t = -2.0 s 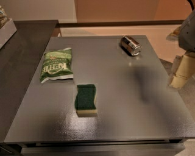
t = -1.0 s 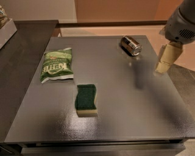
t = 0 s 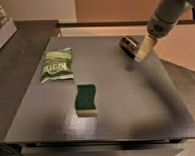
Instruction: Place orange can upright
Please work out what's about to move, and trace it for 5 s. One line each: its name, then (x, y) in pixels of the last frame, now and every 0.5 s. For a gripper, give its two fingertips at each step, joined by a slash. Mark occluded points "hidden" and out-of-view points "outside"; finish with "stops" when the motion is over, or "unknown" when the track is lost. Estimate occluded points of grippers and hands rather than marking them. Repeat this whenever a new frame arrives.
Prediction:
robot gripper: (138, 60)/(149, 32) (133, 58)/(146, 33) (127, 55)/(142, 34) (123, 53)/(140, 35) (119, 50)/(140, 36) (118, 48)/(143, 36) (117, 45)/(144, 34) (117, 46)/(144, 36) (117, 48)/(145, 37) (122, 49)/(139, 41) (122, 48)/(135, 41)

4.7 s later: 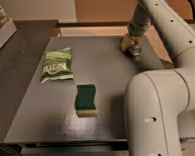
orange can: (131, 46) (129, 43) (127, 39) (125, 35) (123, 30) (123, 31) (124, 30) (123, 32) (122, 35) (122, 39) (122, 41)
robot gripper: (123, 50)/(137, 42) (122, 47)/(134, 40) (120, 44)/(131, 36) (119, 40)/(127, 31) (118, 36)/(124, 27) (117, 37)/(122, 28) (118, 37)/(123, 27) (117, 38)/(122, 29) (116, 40)/(122, 31) (116, 42)/(121, 35) (116, 45)/(122, 37)

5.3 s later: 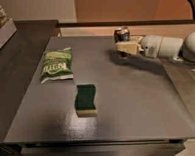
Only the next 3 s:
orange can: (123, 43) (122, 46) (122, 48) (121, 49) (121, 50) (121, 51) (124, 53)
robot gripper: (117, 47)/(122, 38) (116, 50)/(122, 41) (116, 51)/(122, 43) (115, 52)/(122, 44) (115, 53)/(122, 45) (114, 56)/(122, 45) (111, 63)/(125, 42)

